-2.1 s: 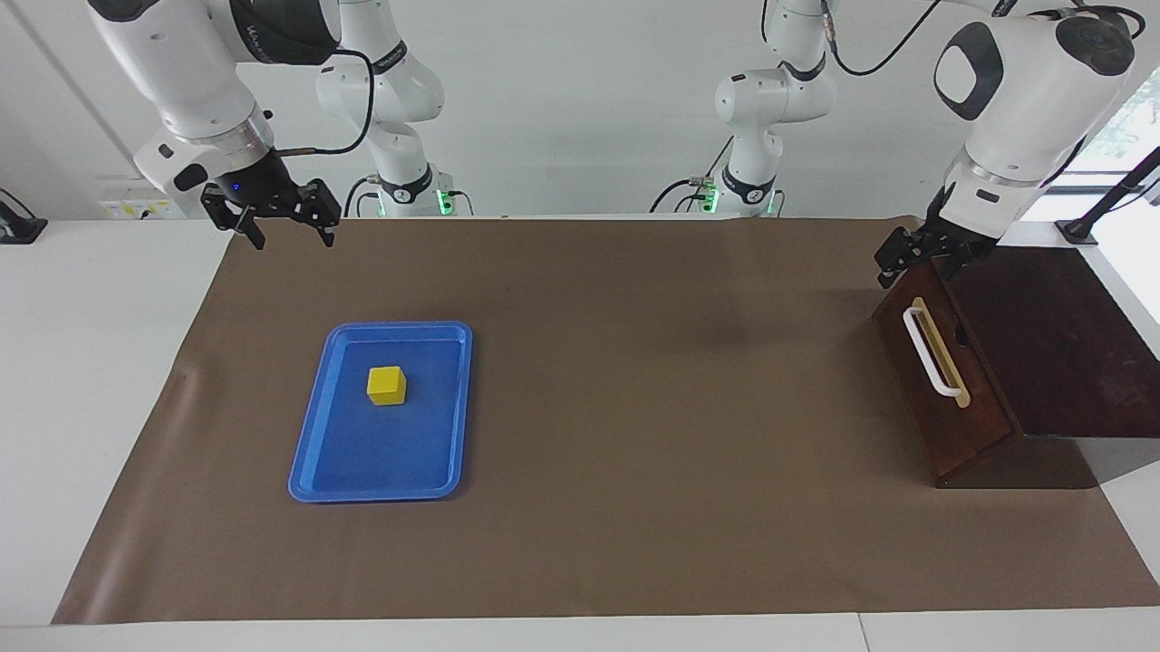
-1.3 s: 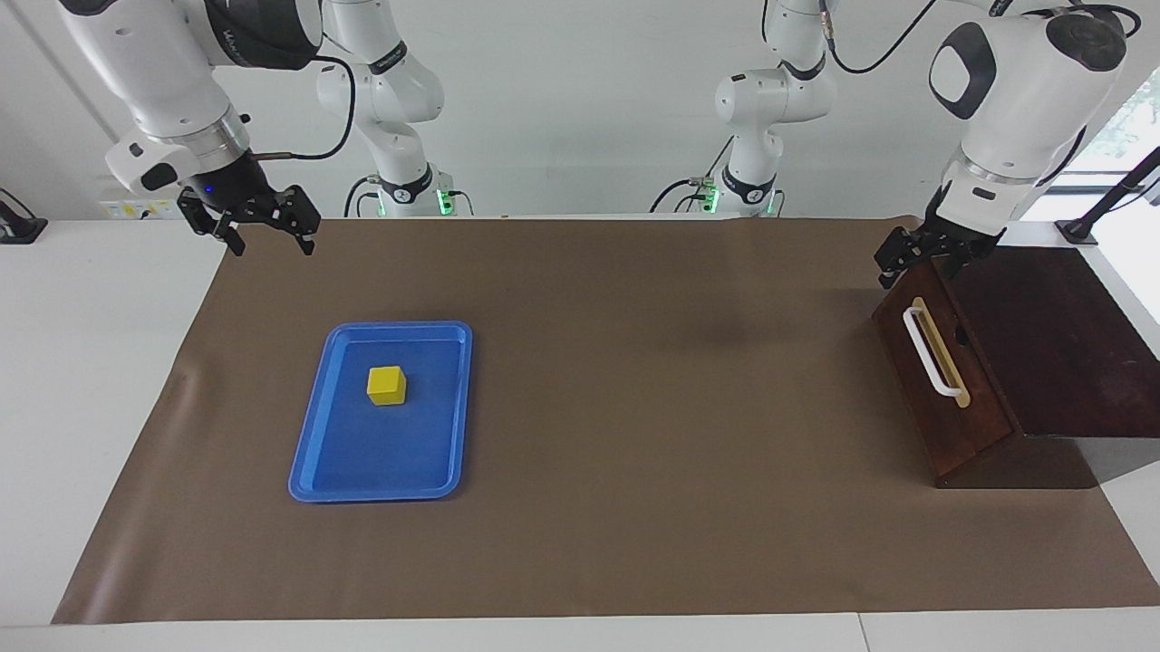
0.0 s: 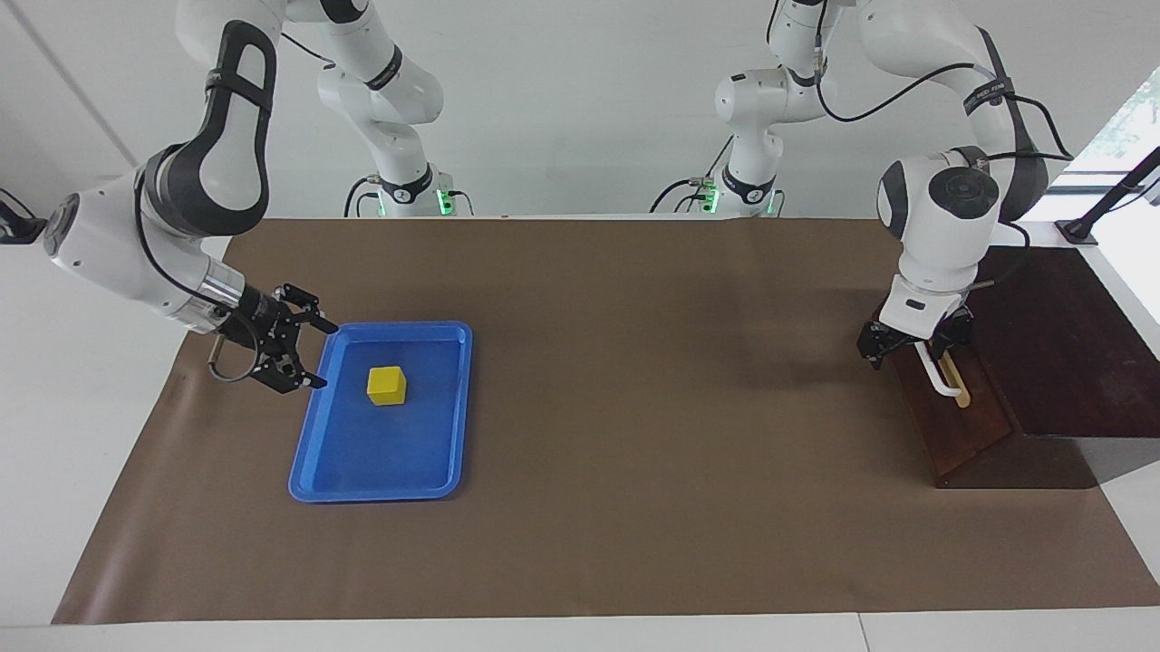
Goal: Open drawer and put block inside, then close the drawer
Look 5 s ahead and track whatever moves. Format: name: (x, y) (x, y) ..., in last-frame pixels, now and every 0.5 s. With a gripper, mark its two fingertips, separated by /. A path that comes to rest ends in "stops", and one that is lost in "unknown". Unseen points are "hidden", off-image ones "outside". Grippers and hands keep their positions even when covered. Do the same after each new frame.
yellow block: (386, 386) (386, 386) (386, 386) (386, 386) (386, 386) (386, 386) (386, 385) (390, 382) (399, 386) (479, 391) (566, 374)
wooden drawer with white handle: (1006, 357) (1006, 357) (1005, 357) (991, 357) (966, 357) (939, 357) (913, 357) stops
robot's left gripper: (880, 366)/(936, 355) (882, 370)/(937, 360) (876, 376)/(931, 366) (861, 380)/(916, 371) (833, 383)/(888, 373) (796, 383)/(850, 373) (776, 380)/(830, 371) (769, 379)/(822, 369) (775, 375)/(829, 364) (789, 364)/(844, 349) (795, 355)/(827, 319)
robot's right gripper: (335, 334)/(325, 384) (350, 353)/(340, 401) (364, 359)/(354, 404) (377, 363)/(366, 407) (390, 368)/(380, 412) (391, 370)/(381, 412) (393, 372)/(385, 409) (395, 377)/(390, 402) (399, 382)/(395, 408) (475, 387)/(472, 414) (567, 369)/(565, 396)

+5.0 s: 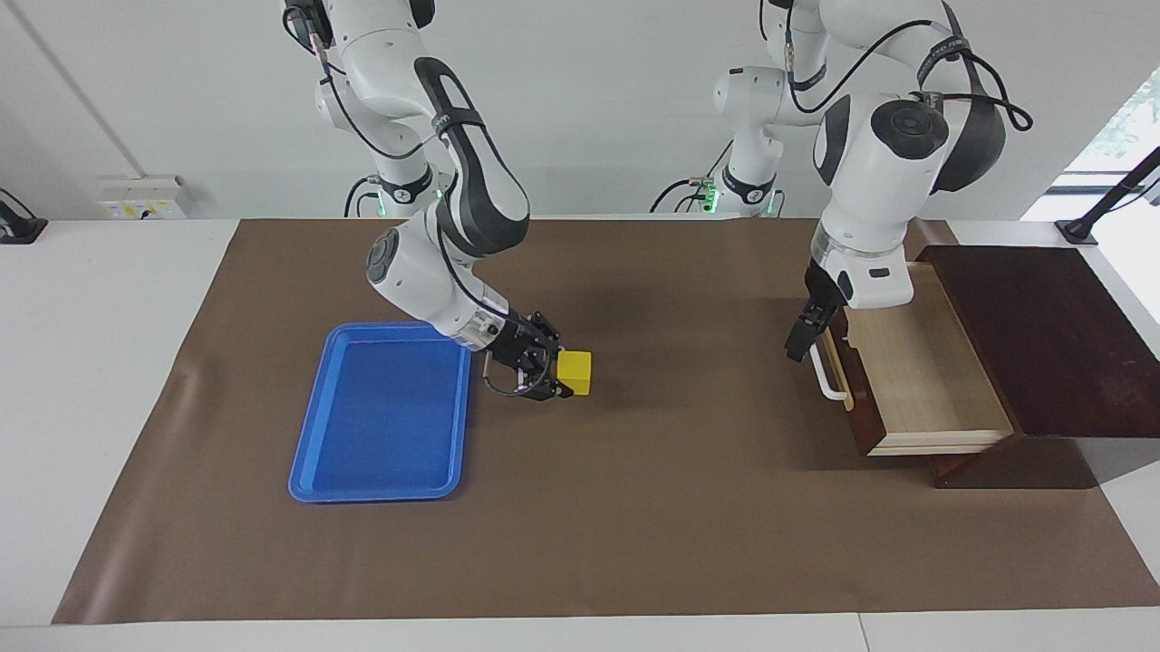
yellow block: (573, 373) (599, 360) (636, 360) (643, 353) (643, 352) (643, 351) (643, 351) (643, 351) (714, 346) (801, 340) (923, 337)
robot's left gripper: (797, 356)/(824, 319) (800, 368)/(784, 321) (711, 371)/(699, 323) (661, 368)/(649, 321) (663, 374)/(651, 328) (666, 373)/(652, 327) (659, 369)/(651, 340) (660, 367)/(652, 341) (696, 364)/(685, 337) (836, 353)/(819, 325) (946, 351)/(927, 323)
robot's right gripper: (570, 367)/(568, 394) (595, 356)/(595, 383) (632, 357)/(636, 384) (639, 347)/(644, 375) (639, 346)/(644, 374) (639, 347)/(644, 374) (639, 347)/(644, 374) (640, 346)/(645, 374) (625, 343)/(630, 390) (543, 345)/(540, 395) (441, 310)/(457, 350)

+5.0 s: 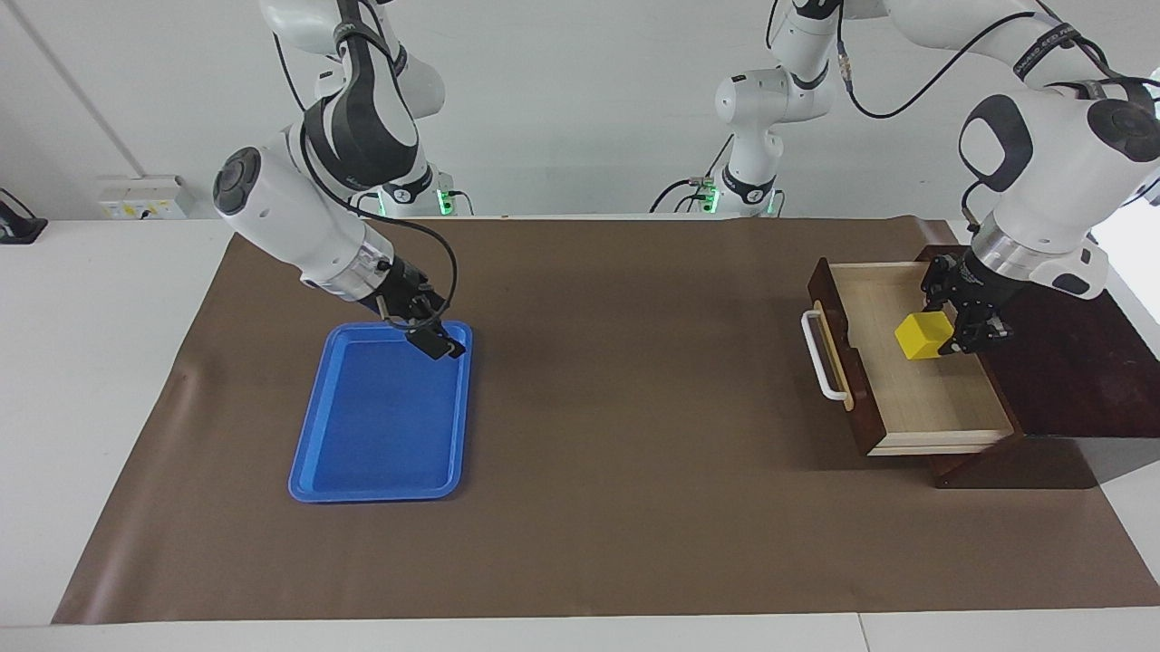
yellow block: (924, 335) (908, 357) (904, 359) (904, 359) (904, 359) (924, 359) (942, 359) hidden hidden hidden hidden
wooden drawer with white handle: (906, 357) (906, 357) (906, 357) (906, 357) (906, 357) (926, 358) (963, 358) (1002, 357) stops
robot's left gripper: (945, 350)/(926, 322) (928, 372)/(911, 344) (929, 375)/(908, 335) (885, 371)/(862, 323) (814, 374)/(800, 327) (853, 377)/(835, 331) (915, 375)/(892, 329) (963, 369)/(940, 323) (966, 368)/(944, 322) (948, 336)/(943, 290) (903, 299)/(928, 264)
robot's right gripper: (447, 311)/(461, 353) (341, 279)/(379, 304) (282, 254)/(336, 266) (248, 263)/(311, 267) (263, 262)/(327, 264) stops

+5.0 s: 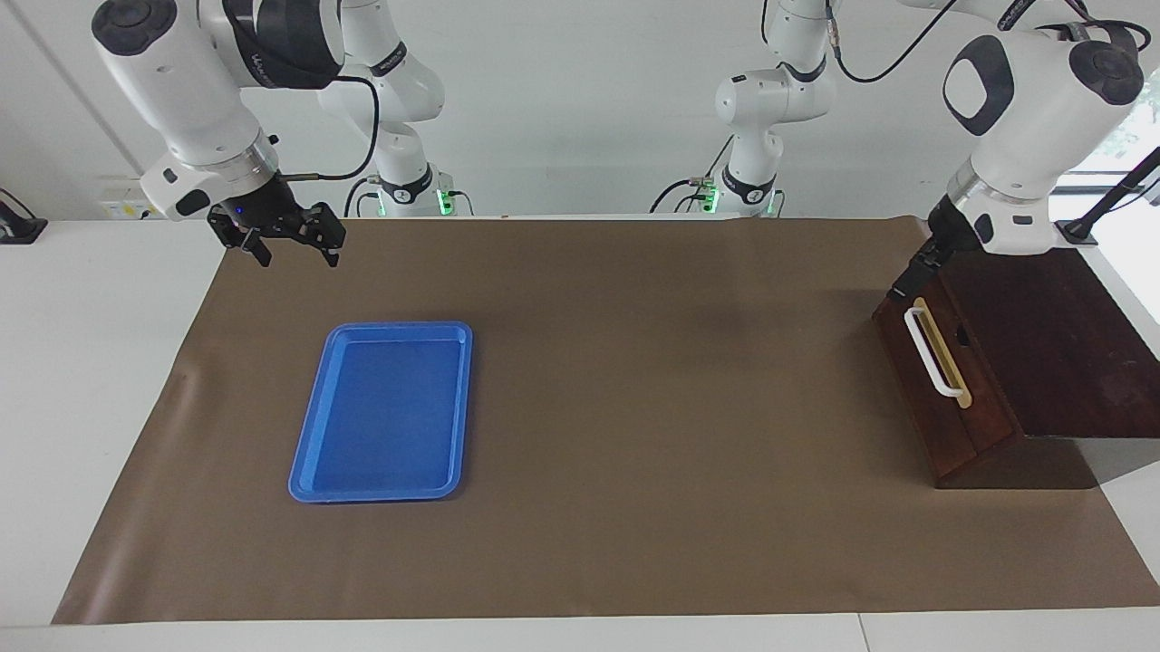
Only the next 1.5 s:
robot's left gripper: (897, 296)/(926, 263) (868, 270)/(917, 255) (860, 257)/(915, 250) (860, 255)/(916, 250)

